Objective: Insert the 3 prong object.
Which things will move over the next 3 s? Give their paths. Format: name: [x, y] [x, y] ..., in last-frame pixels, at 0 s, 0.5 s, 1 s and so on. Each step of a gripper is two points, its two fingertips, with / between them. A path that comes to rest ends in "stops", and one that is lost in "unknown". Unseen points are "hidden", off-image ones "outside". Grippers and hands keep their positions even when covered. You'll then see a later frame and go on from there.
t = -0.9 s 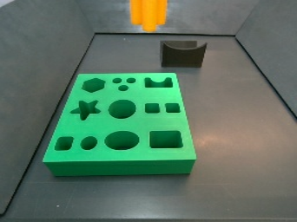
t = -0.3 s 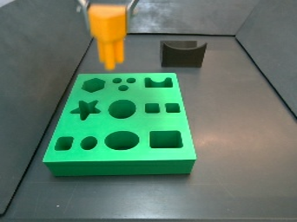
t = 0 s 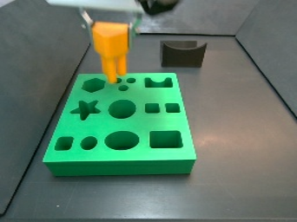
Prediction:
orange three-prong object: [111, 48] [126, 56] [130, 57] [123, 57] [128, 70] [130, 73] [131, 73]
robot gripper: [93, 46]/[130, 48] [108, 52]/[144, 56] [112, 55]/[148, 55] [105, 55]/[141, 57] [111, 68]/[146, 71] [114, 71]/[147, 73] [114, 72]/[148, 74]

